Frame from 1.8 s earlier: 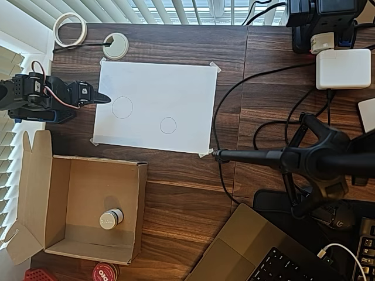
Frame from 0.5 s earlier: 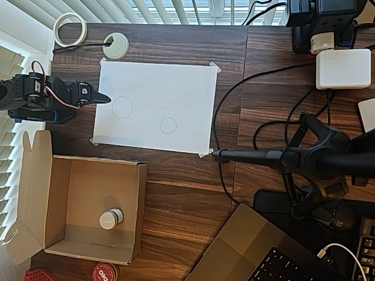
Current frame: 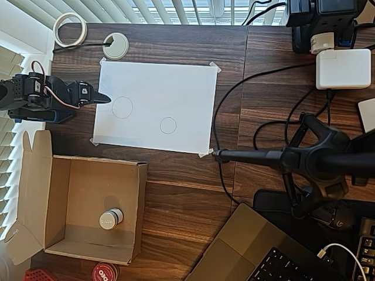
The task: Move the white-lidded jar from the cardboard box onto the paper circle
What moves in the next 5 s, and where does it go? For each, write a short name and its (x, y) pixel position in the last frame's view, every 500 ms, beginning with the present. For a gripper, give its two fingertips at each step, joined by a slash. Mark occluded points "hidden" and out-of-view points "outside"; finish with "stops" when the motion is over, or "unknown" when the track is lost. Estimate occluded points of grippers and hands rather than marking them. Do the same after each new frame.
white-lidded jar: (111, 218) (111, 218) (111, 218) (111, 218) (111, 218) (111, 218) (111, 218) (111, 218) (112, 219) (111, 220) (111, 230)
black robot gripper: (111, 100)/(110, 102) (111, 99)/(110, 101) (117, 95)/(111, 101) (121, 102)/(111, 112) (120, 150)/(105, 162) (119, 198)/(99, 212) (121, 222)/(98, 238) (126, 225)/(102, 243) (127, 213)/(105, 231) (124, 217)/(105, 230) (124, 228)/(104, 239)

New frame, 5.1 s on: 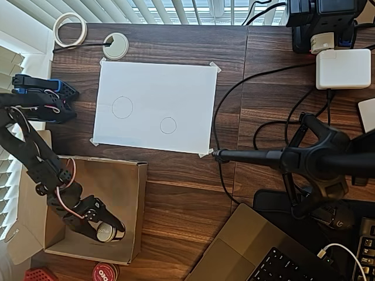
white-lidded jar: (111, 232) (112, 216) (155, 125) (161, 126) (166, 125) stops
black robot gripper: (124, 231)/(104, 241) (125, 211)/(107, 229) (165, 115)/(157, 137) (171, 117)/(164, 137) (175, 117)/(169, 137) (175, 115)/(170, 136) (173, 114)/(169, 134) (173, 114)/(168, 135) (173, 116)/(168, 136) (174, 113)/(169, 136) (169, 102)/(163, 134)

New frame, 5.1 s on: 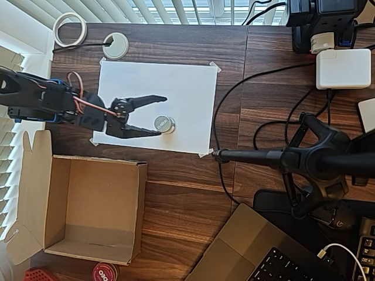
black robot gripper: (167, 99)/(161, 133) (136, 99)/(134, 108) (118, 103)/(118, 105) (111, 104)/(110, 105) stops

